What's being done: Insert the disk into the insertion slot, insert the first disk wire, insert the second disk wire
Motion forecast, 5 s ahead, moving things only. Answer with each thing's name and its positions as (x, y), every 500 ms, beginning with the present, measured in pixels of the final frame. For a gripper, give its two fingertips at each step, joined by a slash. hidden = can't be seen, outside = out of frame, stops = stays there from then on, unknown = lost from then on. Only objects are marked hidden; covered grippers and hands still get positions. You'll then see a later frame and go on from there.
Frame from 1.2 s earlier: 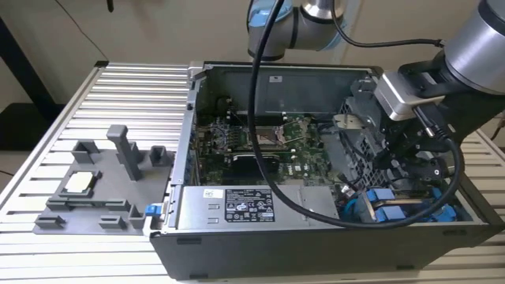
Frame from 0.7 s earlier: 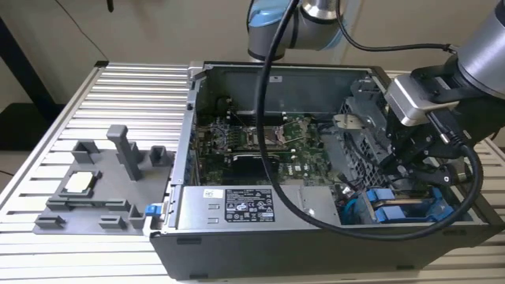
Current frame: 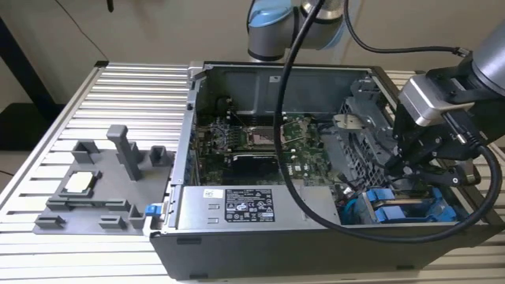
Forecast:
gripper: (395, 167)/(397, 170) (399, 168)/(401, 171) (401, 169)/(403, 173) (402, 170)/(404, 174) (406, 172)/(408, 176) (410, 176)/(412, 180) (413, 180)/(415, 184) (415, 183)/(417, 186) stops

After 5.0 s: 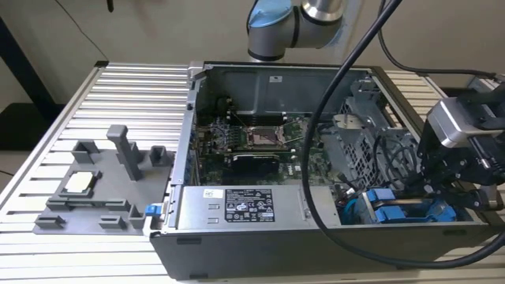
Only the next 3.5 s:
gripper: (416, 183)/(418, 187) (413, 185)/(415, 189) (409, 186)/(413, 194) (409, 185)/(413, 194) (412, 181)/(416, 190) (416, 177)/(420, 186) (423, 169)/(428, 177) (423, 168)/(428, 177)

